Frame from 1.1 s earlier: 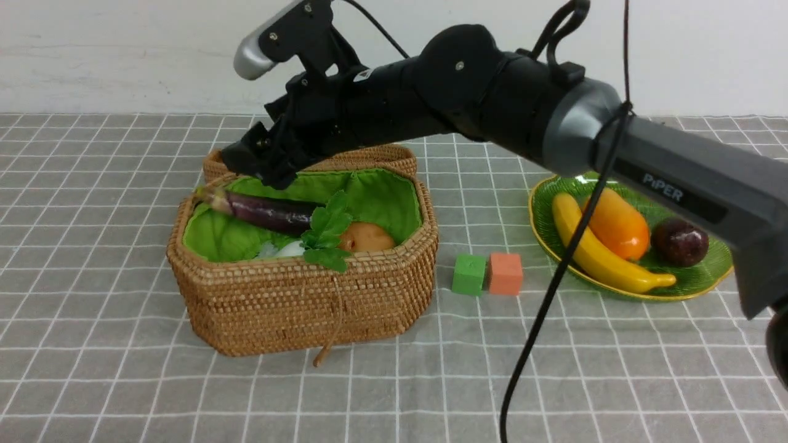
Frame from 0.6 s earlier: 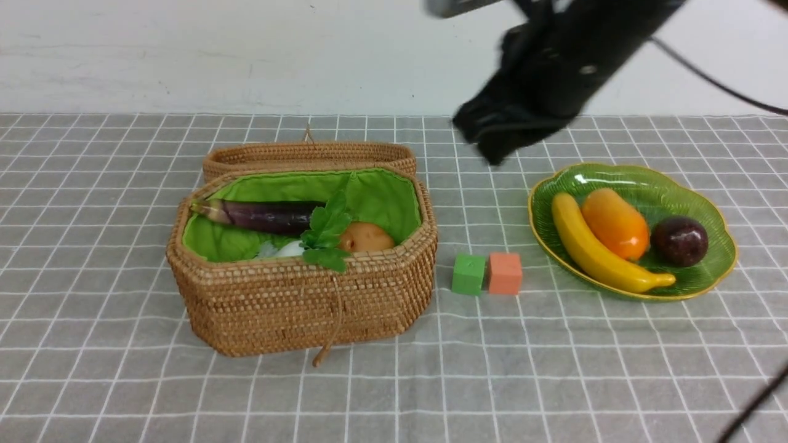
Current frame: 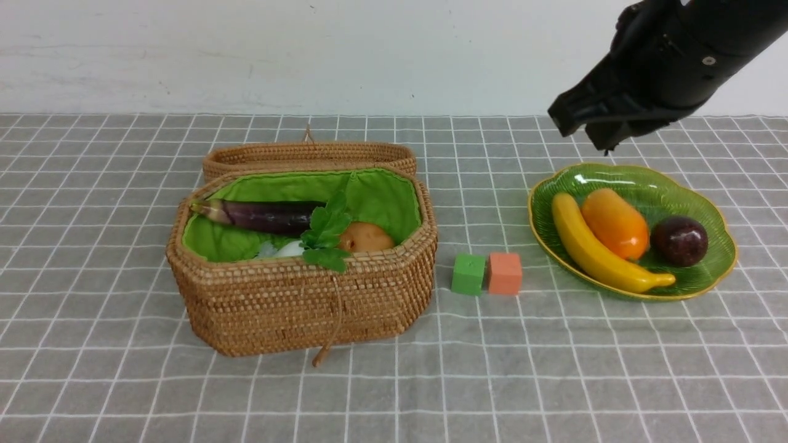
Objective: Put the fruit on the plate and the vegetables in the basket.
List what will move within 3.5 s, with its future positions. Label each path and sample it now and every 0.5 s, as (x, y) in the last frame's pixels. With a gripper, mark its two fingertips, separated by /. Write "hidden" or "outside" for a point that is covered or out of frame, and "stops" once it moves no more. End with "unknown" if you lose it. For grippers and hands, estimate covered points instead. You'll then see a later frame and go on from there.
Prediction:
robot's right gripper: (596, 134)/(596, 134) (743, 44)/(745, 44) outside outside stops

